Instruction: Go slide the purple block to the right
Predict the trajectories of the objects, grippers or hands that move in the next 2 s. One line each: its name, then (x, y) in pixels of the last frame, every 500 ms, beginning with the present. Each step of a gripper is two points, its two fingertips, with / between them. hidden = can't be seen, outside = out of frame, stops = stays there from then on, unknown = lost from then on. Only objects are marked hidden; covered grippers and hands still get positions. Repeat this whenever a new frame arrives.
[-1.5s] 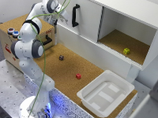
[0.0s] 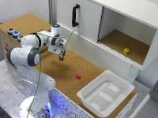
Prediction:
gripper: (62, 53)/(54, 51) (60, 55)/(52, 53) (59, 55)/(51, 53) (56, 53)/(48, 51) (56, 53)/(51, 51)

